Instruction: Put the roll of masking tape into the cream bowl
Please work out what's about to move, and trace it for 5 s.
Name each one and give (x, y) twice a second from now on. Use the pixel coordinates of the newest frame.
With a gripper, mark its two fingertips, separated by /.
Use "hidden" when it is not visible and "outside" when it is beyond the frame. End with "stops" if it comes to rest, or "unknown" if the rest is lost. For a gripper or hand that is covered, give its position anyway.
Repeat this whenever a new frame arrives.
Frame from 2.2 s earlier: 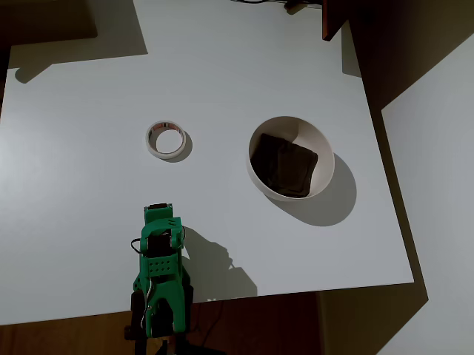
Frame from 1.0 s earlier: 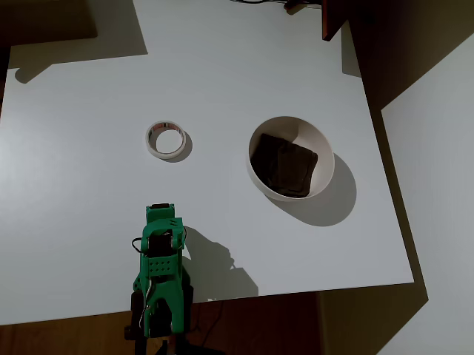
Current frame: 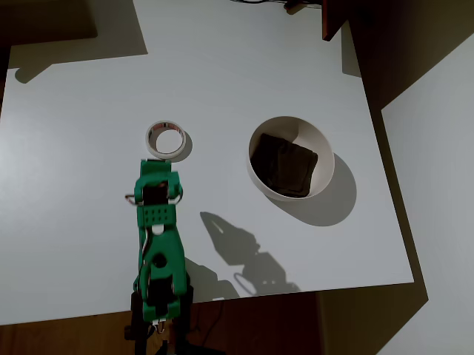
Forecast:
roll of masking tape: (166, 140) (166, 140) (166, 140) (166, 140) (166, 140) (166, 139) (163, 125) (164, 100) (187, 92) (253, 101) (280, 133)
gripper: (157, 171)/(157, 170) (177, 144)/(181, 131) (167, 150)/(171, 136) (161, 154)/(164, 141) (162, 159)/(165, 147) (161, 156)/(162, 154) (159, 148)/(160, 146) (158, 119)/(158, 116) (175, 119)/(176, 116) (251, 119)/(253, 116) (282, 148)/(284, 145)

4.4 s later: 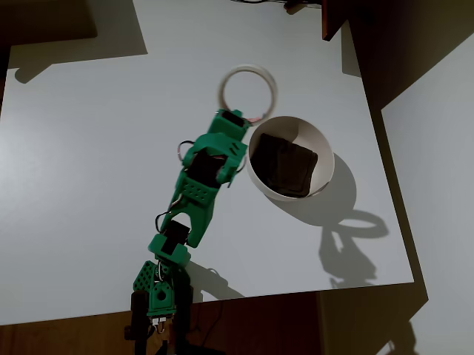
roll of masking tape: (247, 95) (275, 127) (295, 154) (287, 165) stops
gripper: (238, 117)/(239, 114) (281, 141)/(283, 139) (285, 171)/(287, 169) (281, 176)/(293, 165) (280, 170)/(283, 167) (291, 147)/(291, 147) (219, 120)/(219, 120) (150, 144)/(150, 144) (155, 181)/(155, 181) (160, 196)/(160, 196) (160, 206)/(160, 206)

